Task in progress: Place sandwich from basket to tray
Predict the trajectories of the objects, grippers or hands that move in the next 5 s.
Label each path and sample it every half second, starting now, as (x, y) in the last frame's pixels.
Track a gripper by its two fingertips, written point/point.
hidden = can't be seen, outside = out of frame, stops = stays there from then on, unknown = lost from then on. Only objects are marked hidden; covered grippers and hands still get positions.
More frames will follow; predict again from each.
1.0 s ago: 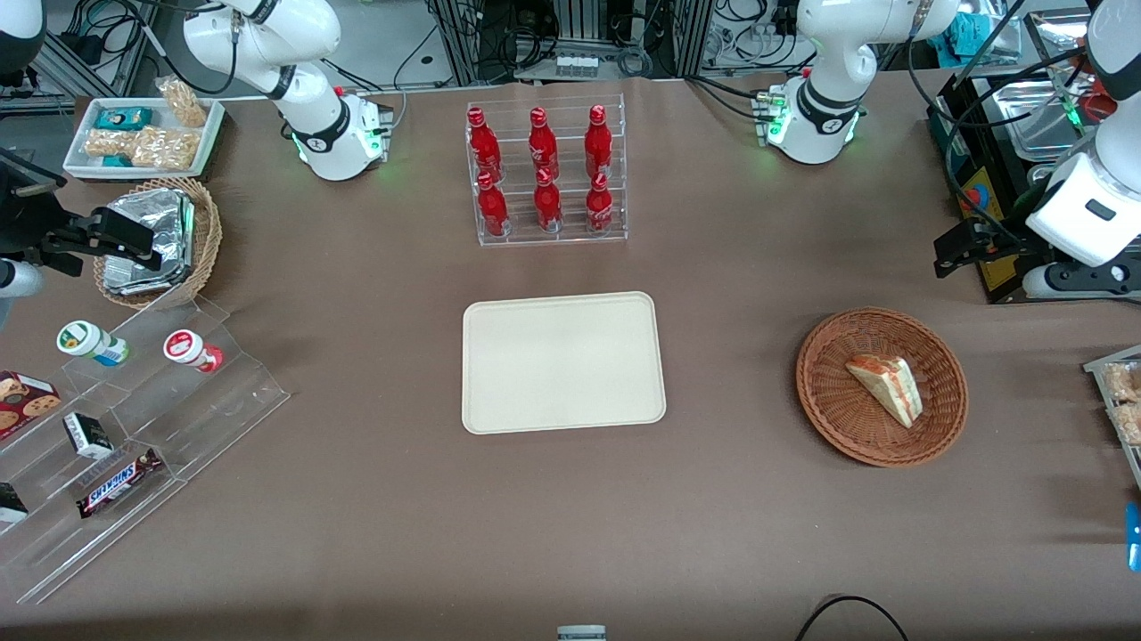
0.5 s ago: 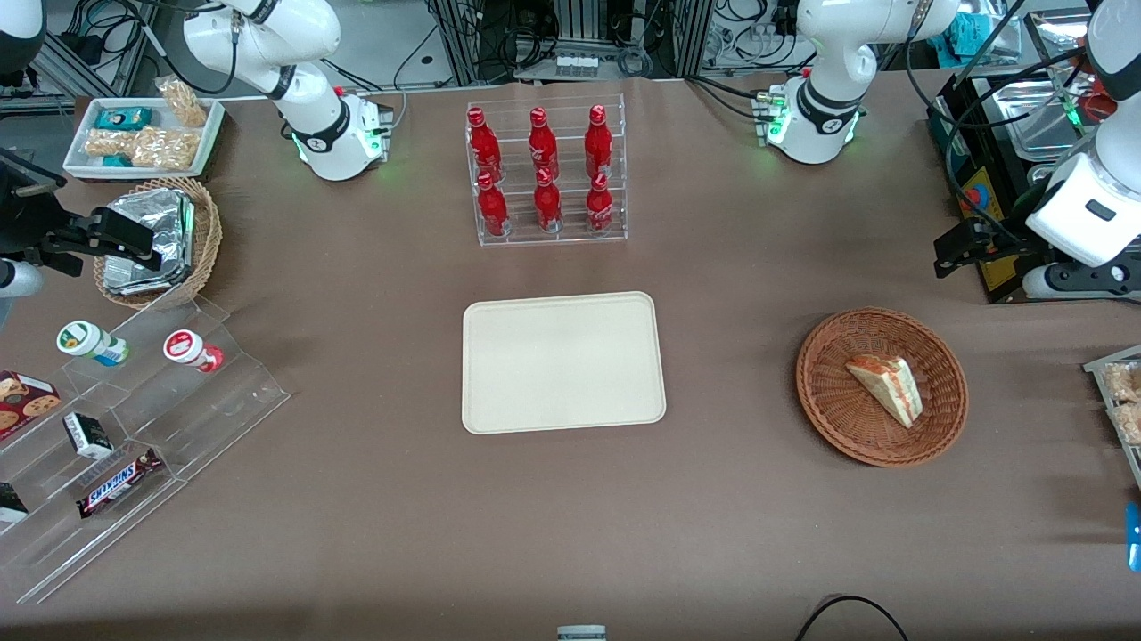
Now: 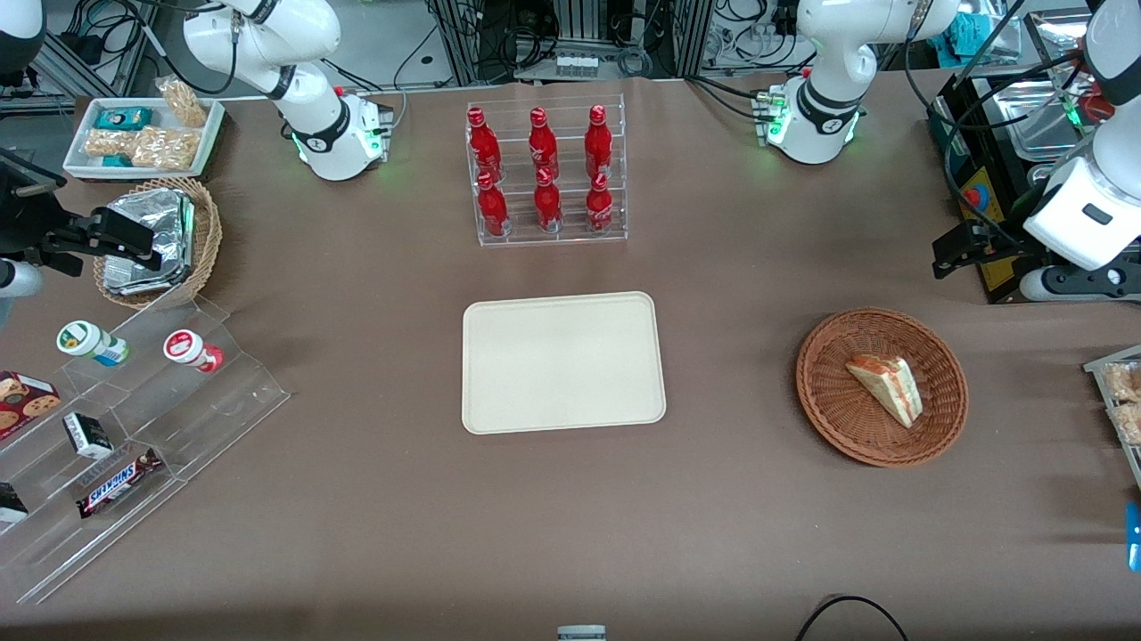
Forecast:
triangular sandwich: (888, 386) (888, 386) (888, 386) (888, 386) (888, 386) (893, 373) (771, 374) (614, 367) (554, 354) stops
gripper: (938, 272)/(1010, 271) (915, 294)/(980, 291) (883, 352)/(936, 347) (884, 385)/(922, 359) (874, 385)/(897, 357) (886, 358)/(893, 352) (764, 343)/(773, 341) (610, 340)/(617, 339) (548, 333)/(555, 331) (555, 343)/(562, 341) (533, 343)/(565, 335)

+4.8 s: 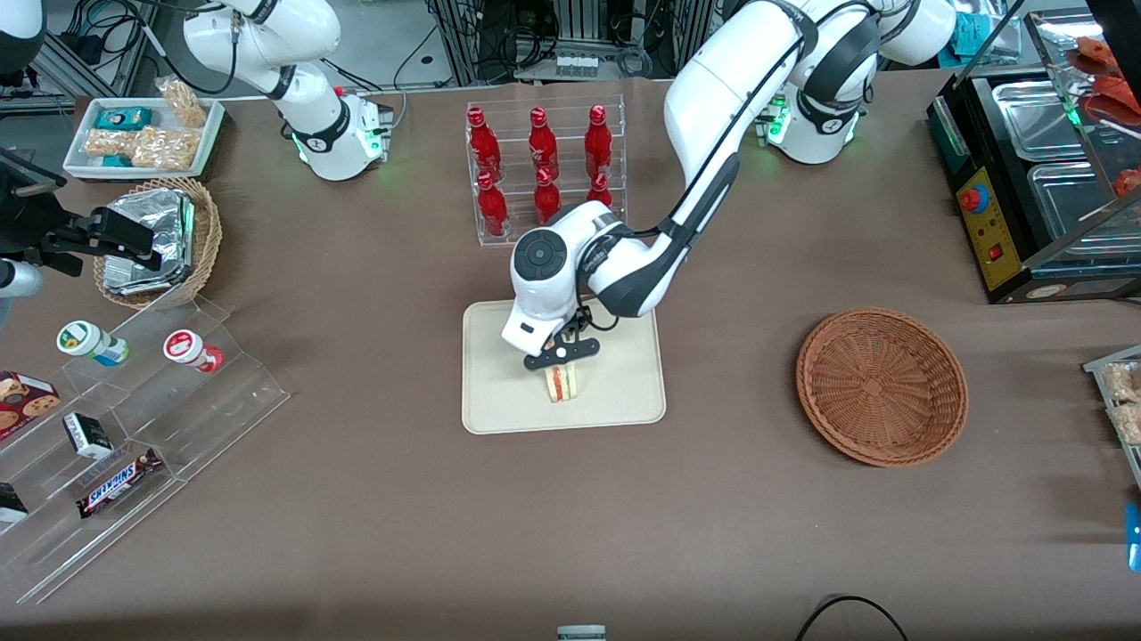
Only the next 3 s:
gripper: (543, 343)/(565, 337) (531, 322)/(581, 308) (617, 338)/(666, 317) (726, 337)/(782, 322) (823, 298)/(886, 290) (886, 264)/(955, 265) (958, 263)/(1030, 260)

